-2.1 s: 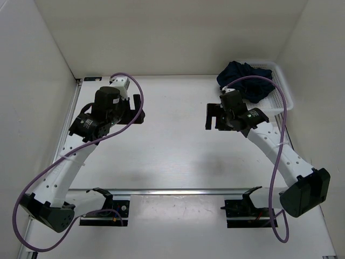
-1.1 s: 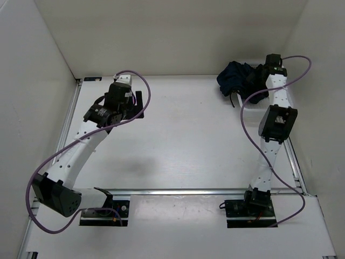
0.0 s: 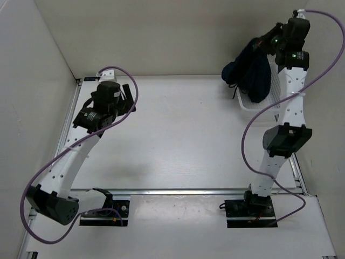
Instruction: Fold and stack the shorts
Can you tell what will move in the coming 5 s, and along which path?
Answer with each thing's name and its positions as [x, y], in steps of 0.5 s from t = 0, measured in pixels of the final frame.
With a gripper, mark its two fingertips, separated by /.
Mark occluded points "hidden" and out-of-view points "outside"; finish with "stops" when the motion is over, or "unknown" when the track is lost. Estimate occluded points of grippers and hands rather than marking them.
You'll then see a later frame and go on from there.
navy blue shorts: [250, 72] [204, 101] [185, 131] [180, 138] [179, 138] [178, 137] [152, 101] [145, 90] [164, 127] stops
robot's left gripper: [111, 107]/[131, 102] [97, 104]/[116, 97] [129, 132]/[145, 128] [144, 155]/[159, 152] [152, 151]/[153, 151] [153, 146]/[153, 146] [125, 72]/[126, 72] [152, 102]/[167, 101] [143, 110]/[143, 110] [120, 150]/[133, 140] [115, 153]/[126, 143]
robot's right gripper: [256, 41]/[256, 41] [179, 76]/[179, 76] [190, 113]/[201, 115] [174, 142]/[187, 142] [169, 142]/[185, 142] [174, 144]/[176, 143] [175, 69]/[175, 69] [214, 78]/[218, 80] [214, 114]/[216, 115] [198, 146]/[207, 154] [196, 146]/[203, 154]

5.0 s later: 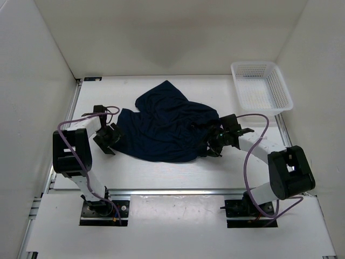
navy blue shorts: [164, 127] [167, 124] [163, 115] [152, 112] [151, 112] [152, 112] [161, 121] [168, 132] [169, 137] [170, 137] [168, 125]
robot's left gripper: [115, 153]/[126, 143] [120, 144]/[120, 144] [106, 83]/[106, 83] [111, 116]/[111, 116] [101, 102]/[101, 102] [101, 105]/[101, 105] [117, 133]/[117, 133] [120, 153]/[128, 145] [119, 162]/[127, 154] [123, 163]/[125, 160] [123, 149]/[123, 149]
robot's right gripper: [195, 146]/[203, 153] [201, 146]/[201, 146] [224, 80]/[224, 80] [169, 146]/[180, 145] [130, 142]/[143, 136] [145, 139]/[145, 139] [205, 148]/[205, 148] [202, 163]/[217, 164] [208, 157]/[216, 167] [207, 162]/[212, 172] [212, 160]/[212, 160]

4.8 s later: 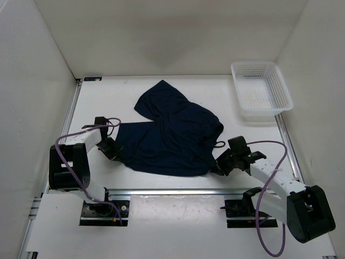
navy blue shorts: [170, 137] [165, 111] [160, 105] [150, 135] [162, 132] [165, 132] [165, 132] [165, 132] [165, 132] [165, 131] [160, 136]
robot's left gripper: [124, 160]/[124, 160] [115, 107]/[115, 107] [79, 69]/[79, 69] [43, 77]/[43, 77] [111, 73]/[111, 73] [113, 99]/[126, 91] [147, 143]/[158, 141] [165, 160]/[181, 160] [172, 160]/[172, 160] [160, 150]/[160, 150] [115, 148]/[118, 147]
robot's right gripper: [208, 166]/[210, 170] [216, 120]/[216, 120] [230, 92]/[231, 92] [259, 108]/[259, 107] [212, 107]/[214, 107] [202, 97]/[216, 100] [209, 138]/[221, 142] [204, 141]/[217, 146] [207, 140]/[207, 140] stops

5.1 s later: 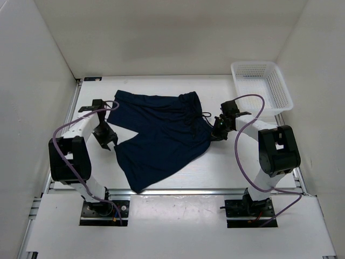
navy blue shorts: [158, 137] [159, 137] [168, 139] [171, 138] [172, 137] [172, 136] [172, 130] [171, 121] [175, 117] stops
robot's left gripper: [110, 149]/[116, 146] [127, 147]/[129, 146] [138, 150]/[138, 150] [132, 135]/[135, 134] [126, 171]/[136, 164] [132, 168]/[132, 168] [124, 142]/[124, 142] [125, 97]/[125, 97] [127, 93]/[139, 84] [116, 105]/[130, 97] [122, 125]/[136, 119]
robot's right gripper: [209, 140]/[209, 140] [210, 141]/[210, 141] [220, 153]/[220, 153] [221, 161]/[221, 161] [221, 162]/[221, 162] [221, 162]/[221, 162] [223, 160]/[223, 160] [224, 129]/[224, 129] [211, 98]/[222, 106] [218, 120]/[231, 128] [212, 125]/[224, 135]

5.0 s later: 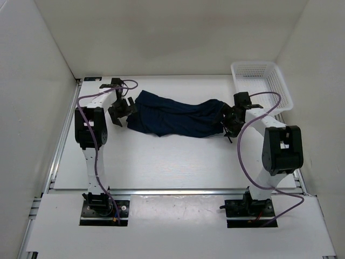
navy blue shorts: [175, 117] [175, 116] [171, 97] [170, 132] [171, 138] [172, 138] [172, 138] [172, 138] [172, 138] [173, 138] [176, 137]
robot's left gripper: [122, 126]/[136, 119] [131, 118]/[131, 118] [123, 87]/[123, 87] [115, 134]/[123, 129] [127, 119]/[127, 118] [135, 128]/[135, 128] [135, 129]/[135, 129] [134, 128]/[134, 128] [125, 134]/[125, 134] [125, 139]/[125, 139] [136, 142]/[136, 142]
robot's right gripper: [212, 124]/[224, 135] [214, 125]/[216, 127] [217, 95]/[217, 95] [219, 136]/[227, 141] [231, 137]/[232, 137] [216, 126]/[216, 126] [210, 123]/[217, 125] [219, 129]/[235, 135] [216, 142]/[229, 147] [223, 143]/[223, 143] [227, 125]/[227, 125]

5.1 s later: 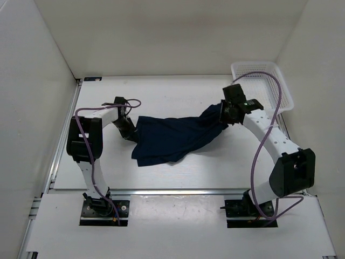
navy blue shorts: [176, 137] [164, 140] [151, 142] [151, 141] [151, 141] [148, 140] [143, 144] [142, 144] [142, 143] [141, 141] [142, 140]
robot's left gripper: [138, 142]/[138, 142] [138, 142]/[138, 142] [131, 142]/[133, 140] [128, 120]/[134, 117] [153, 124]/[165, 122] [150, 115]/[151, 115] [119, 140]/[134, 133] [124, 146]/[140, 139] [129, 152]/[138, 147] [133, 142]/[135, 141] [152, 142]/[153, 141]
robot's right gripper: [223, 121]/[223, 121] [173, 118]/[173, 118] [141, 130]/[154, 124] [185, 128]/[197, 128] [196, 133]/[209, 134] [207, 130]/[220, 133] [205, 133]/[221, 136] [192, 143]/[208, 144] [174, 141]/[190, 141] [163, 150]/[170, 150] [185, 148]/[185, 148]

